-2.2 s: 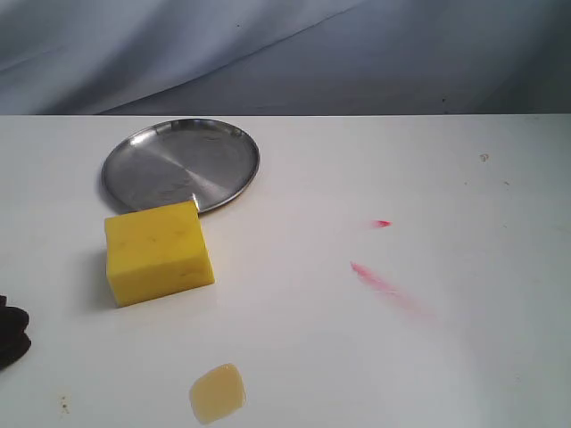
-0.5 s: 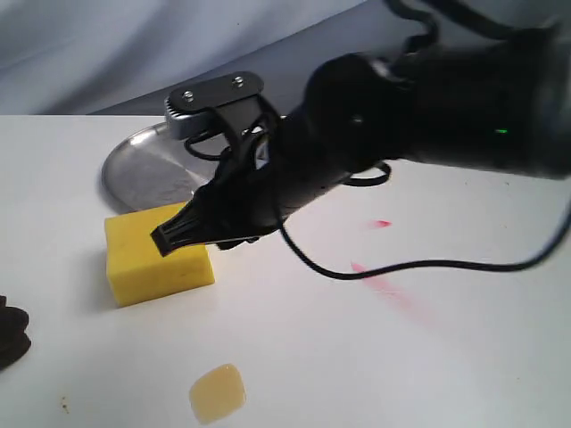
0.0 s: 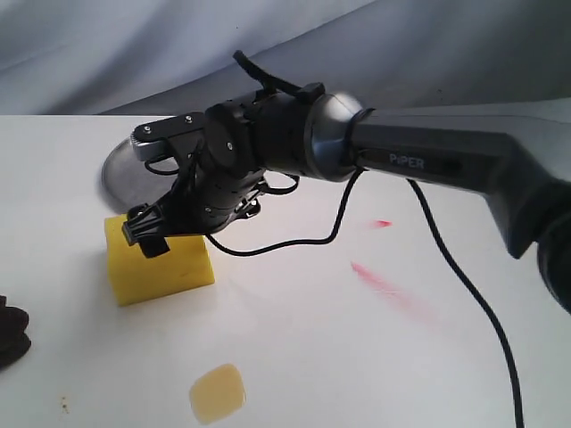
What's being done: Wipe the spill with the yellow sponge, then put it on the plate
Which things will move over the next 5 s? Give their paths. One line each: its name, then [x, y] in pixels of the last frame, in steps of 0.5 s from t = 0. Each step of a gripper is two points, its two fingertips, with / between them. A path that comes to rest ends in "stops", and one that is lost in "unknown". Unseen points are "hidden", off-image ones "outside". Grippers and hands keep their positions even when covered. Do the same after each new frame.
yellow sponge: [158, 253] [162, 251] [190, 248] [188, 334] [229, 367] [264, 351] [190, 372] [238, 367] [331, 360] [175, 367] [324, 330]
robot's right gripper: [142, 249]/[212, 222] [178, 256]/[196, 250] [207, 245]/[214, 242] [202, 363]/[209, 355] [242, 366]/[247, 359] [336, 311]/[340, 305] [188, 377]/[193, 371] [303, 316]/[308, 313] [356, 367]/[360, 363] [195, 362]/[200, 357] [330, 293]/[335, 289]

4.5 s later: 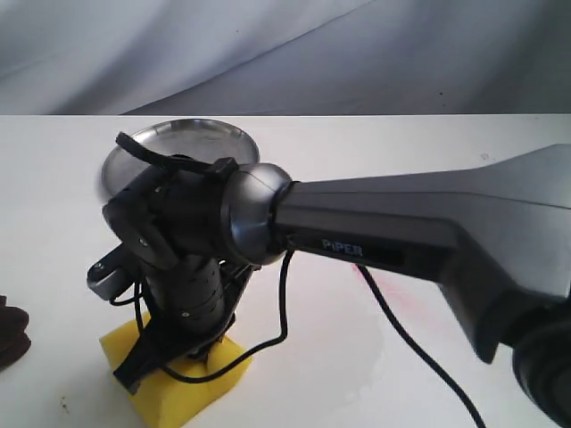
yellow sponge: [175, 367] [324, 330] [257, 338] [166, 181] [180, 90] [197, 139] [201, 162] stops
robot's right gripper: [195, 362]/[200, 357] [330, 293]/[335, 289] [305, 384]/[310, 379] [144, 141]/[150, 139] [215, 95]/[219, 95] [182, 138]/[230, 144] [196, 91]/[232, 92] [276, 77]/[276, 77] [277, 106]/[277, 106] [422, 111]/[422, 111] outside

